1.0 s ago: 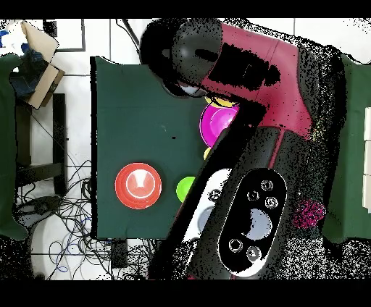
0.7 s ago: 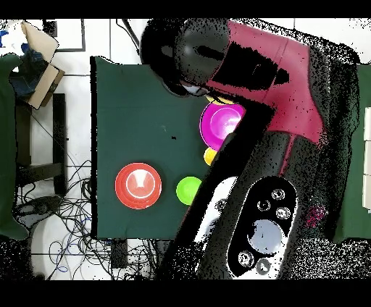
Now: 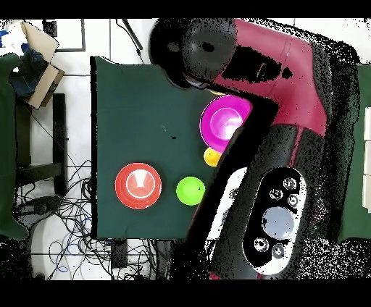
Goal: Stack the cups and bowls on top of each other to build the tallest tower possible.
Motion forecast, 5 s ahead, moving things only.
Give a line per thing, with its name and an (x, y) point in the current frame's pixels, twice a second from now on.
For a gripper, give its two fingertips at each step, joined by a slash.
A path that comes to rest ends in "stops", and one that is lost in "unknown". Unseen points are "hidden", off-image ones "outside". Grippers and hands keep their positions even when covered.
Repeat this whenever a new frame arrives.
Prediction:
orange cup: (220, 79) (223, 76) (223, 82) (224, 91) (227, 97) (226, 103) (224, 108) (223, 113) (227, 113) (233, 124) (231, 130)
gripper: (223, 60)/(223, 60) (222, 64)/(222, 64) (220, 74)/(220, 74) (221, 84)/(221, 84) (222, 89)/(222, 89) (222, 95)/(222, 95) (218, 102)/(218, 102) (218, 103)/(218, 103) (225, 108)/(225, 108) (230, 123)/(230, 123) (226, 125)/(226, 125)

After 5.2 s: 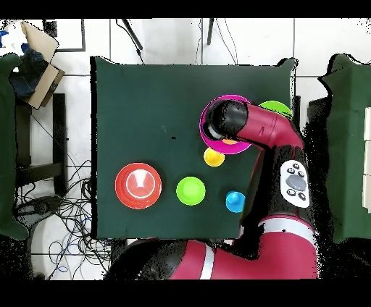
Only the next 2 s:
gripper: (228, 125)/(228, 125) (221, 123)/(221, 123) (223, 126)/(223, 126) (222, 123)/(228, 129) (222, 119)/(231, 126)

